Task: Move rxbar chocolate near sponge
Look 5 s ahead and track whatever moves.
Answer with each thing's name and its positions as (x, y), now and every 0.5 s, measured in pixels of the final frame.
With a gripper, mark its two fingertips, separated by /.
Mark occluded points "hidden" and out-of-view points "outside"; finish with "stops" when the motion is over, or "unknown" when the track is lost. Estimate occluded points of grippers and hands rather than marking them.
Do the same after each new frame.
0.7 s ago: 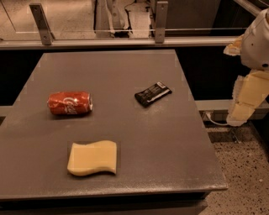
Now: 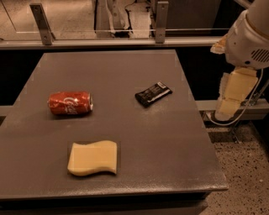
black rxbar chocolate bar: (153, 94) (153, 94) (153, 94) (153, 94) (152, 94) (150, 90) (147, 86) (143, 89) (139, 102) (136, 112) (134, 117)
robot gripper with yellow fingers: (212, 50)/(222, 118) (181, 51)/(194, 110) (164, 57)/(179, 106) (155, 66)/(170, 105) (154, 76)/(165, 102) (155, 79)/(161, 95) (152, 74)/(157, 90) (147, 77)/(154, 94) (143, 88)/(152, 106) (140, 98)/(150, 116) (138, 102)/(149, 120)

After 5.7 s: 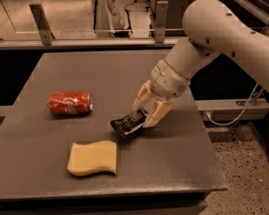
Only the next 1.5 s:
black rxbar chocolate bar: (131, 123) (133, 126) stops
robot gripper with yellow fingers: (136, 108)/(146, 126) (129, 97)/(155, 134) (137, 84)/(168, 133) (147, 75)/(178, 130)

